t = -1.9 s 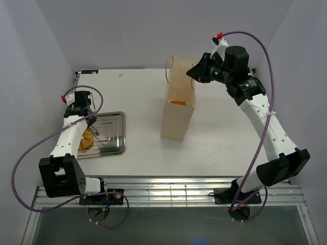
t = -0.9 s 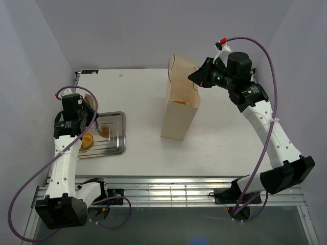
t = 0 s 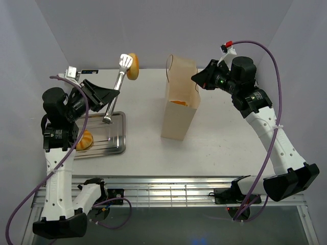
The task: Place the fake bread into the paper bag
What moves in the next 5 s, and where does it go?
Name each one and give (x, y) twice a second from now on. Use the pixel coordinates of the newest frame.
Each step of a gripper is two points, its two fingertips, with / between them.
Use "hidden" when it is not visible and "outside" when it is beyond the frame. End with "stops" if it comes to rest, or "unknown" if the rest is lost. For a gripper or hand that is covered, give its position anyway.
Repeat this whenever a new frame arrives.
metal tongs: (118, 88) (146, 86) (158, 92) (160, 94) (160, 95) (154, 91) (141, 81) (112, 84) (97, 106) (94, 122) (92, 128)
round fake bagel: (132, 66) (172, 64) (185, 73) (186, 78) (187, 83) hidden hidden hidden hidden hidden hidden
robot's left gripper: (117, 93)/(119, 91) (143, 93)/(144, 93) (155, 97)/(156, 97) (158, 99)/(160, 98) (157, 100)/(159, 99) (152, 99)/(155, 97) (139, 83)/(143, 82) (110, 87)/(117, 84) (92, 110)/(97, 107) (91, 124)/(95, 117) (91, 131)/(94, 123)

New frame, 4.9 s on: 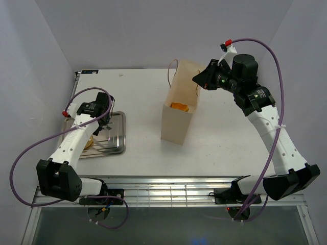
metal tongs: (92, 128) (92, 129) (91, 132) (89, 132) (87, 133) (85, 134) (86, 137) (86, 139) (87, 141) stops
robot's left gripper: (91, 131)/(94, 123) (92, 132)/(95, 125) (93, 136)/(95, 129) (89, 138)/(92, 130) (87, 139)/(90, 130) (86, 139)/(89, 131) (87, 144)/(89, 135) (87, 146)/(89, 138) (87, 148)/(89, 140) stops

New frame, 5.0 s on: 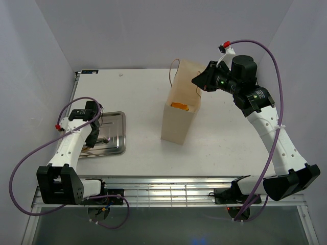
metal tongs: (89, 142) (87, 139) (86, 139) (83, 139) (87, 141) (89, 141) (88, 139) (87, 137) (85, 134) (85, 124) (92, 108)
fake croissant: (84, 141) (84, 141) (84, 141) (84, 141) (83, 141) (83, 141) (83, 139) (81, 135) (79, 129) (82, 115) (98, 93)
robot's left gripper: (89, 147)/(91, 141) (88, 144)/(90, 137) (87, 145)/(90, 137) (86, 144)/(88, 136) (88, 146)/(90, 138) (90, 145)/(92, 139) (90, 143)/(91, 139) (88, 141)/(89, 138) (86, 140)/(88, 136) (84, 130)/(85, 126) (90, 108)/(93, 105)

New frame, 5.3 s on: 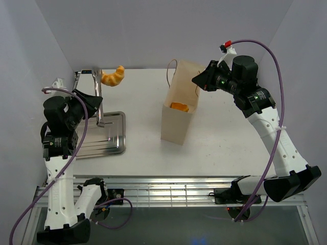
metal tongs: (99, 97) (110, 78) (127, 72) (151, 77) (160, 87) (170, 98) stops
fake croissant: (112, 77) (132, 59) (153, 57) (180, 70) (184, 78) (191, 89) (186, 90) (187, 92) (190, 92) (190, 93) hidden
robot's left gripper: (98, 99)/(101, 97) (107, 84)/(110, 84) (124, 77)/(126, 78) (146, 82)/(148, 84) (154, 88)/(157, 89) (170, 102)/(174, 104) (165, 101)/(170, 102) (166, 101)/(170, 103) (167, 102)/(173, 104) stops
robot's right gripper: (193, 79)/(193, 79) (193, 78)/(194, 78) (194, 77)/(194, 77) (196, 76)/(196, 76) (198, 77)/(198, 77) (198, 78)/(199, 78) stops

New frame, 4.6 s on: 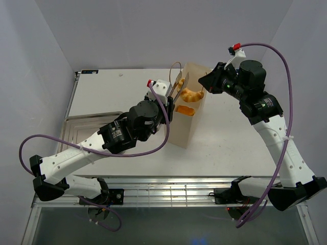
metal tongs: (170, 101) (169, 98) (165, 93) (141, 86) (129, 88) (126, 91) (131, 99) (138, 110) (143, 118) (145, 126) (145, 128)
robot's left gripper: (166, 102)/(174, 105) (165, 101)/(173, 104) (162, 97)/(168, 99) (138, 88)/(144, 89) (120, 93)/(127, 93) (125, 98)/(132, 98) (128, 101)/(134, 101) (135, 114)/(140, 113) (140, 118)/(145, 117) (142, 130)/(148, 129) (139, 132)/(151, 131)
robot's right gripper: (199, 79)/(200, 79) (199, 79)/(200, 79) (199, 79)/(200, 79) (199, 80)/(200, 80) (192, 81)/(208, 81) (195, 86)/(210, 86) (203, 100)/(220, 99) (206, 118)/(223, 117) (207, 121)/(223, 120) (207, 124)/(223, 122) (206, 129)/(222, 127)

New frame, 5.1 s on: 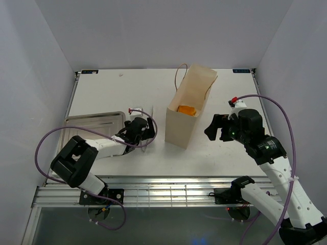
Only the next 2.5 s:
robot's left gripper: (138, 131)/(153, 130) (145, 118)/(157, 116) (147, 137)/(150, 134) (148, 137)/(145, 138) (134, 149)/(125, 165) (134, 152)/(124, 166)
robot's right gripper: (205, 130)/(221, 129) (201, 137)/(215, 138) (197, 141)/(207, 140) (203, 135)/(211, 130) (201, 138)/(209, 137) (201, 141)/(208, 142)

